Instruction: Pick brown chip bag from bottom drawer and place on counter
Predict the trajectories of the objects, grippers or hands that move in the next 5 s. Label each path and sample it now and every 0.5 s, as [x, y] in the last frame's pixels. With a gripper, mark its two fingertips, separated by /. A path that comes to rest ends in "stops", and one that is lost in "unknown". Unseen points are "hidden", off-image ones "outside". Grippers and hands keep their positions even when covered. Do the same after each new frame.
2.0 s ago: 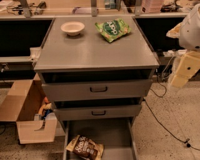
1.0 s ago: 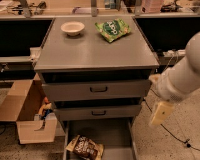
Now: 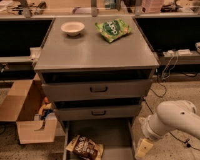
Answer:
white gripper with yellow fingers: [137, 158]/[139, 119] [129, 157]/[132, 120] [113, 149]/[115, 114] [112, 147]/[114, 114] [111, 145]/[112, 114] [111, 142]/[112, 115] [112, 141]/[112, 118] [110, 146]/[110, 119] [110, 146]/[110, 119] [106, 151]/[106, 124] [102, 157]/[102, 130]

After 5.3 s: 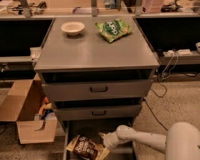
brown chip bag: [86, 148] [86, 148] [86, 148] [84, 148] [86, 146] [90, 142] [91, 141] [88, 138] [85, 137] [82, 135] [83, 127]
white gripper with yellow fingers: [99, 159]/[99, 133] [95, 159]/[96, 136] [92, 159]/[93, 138] [90, 158]/[92, 142] [92, 154]/[94, 141] [96, 149]/[98, 138] [97, 148]/[99, 137] [96, 145]/[98, 133] [94, 144]/[95, 131] [93, 141]/[93, 128] [95, 134]/[95, 120]

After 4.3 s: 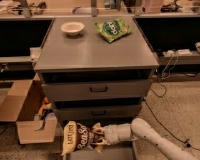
brown chip bag: [82, 138] [83, 130] [83, 122] [85, 113] [87, 102] [90, 90] [96, 70] [103, 47] [108, 38] [111, 36] [115, 33]
white gripper with yellow fingers: [92, 143]/[92, 130] [94, 136]/[94, 122] [96, 129]/[96, 114] [98, 121]/[98, 106] [100, 110]/[101, 96] [102, 99]/[104, 86] [108, 81]/[111, 68] [114, 60]/[120, 47] [117, 51]/[124, 38] [119, 46]/[126, 35] [122, 42]/[129, 32]

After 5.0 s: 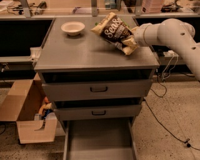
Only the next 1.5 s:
white gripper with yellow fingers: [122, 42]/[129, 32] [120, 45]/[132, 27] [118, 48]/[134, 21] [117, 50]/[136, 18]

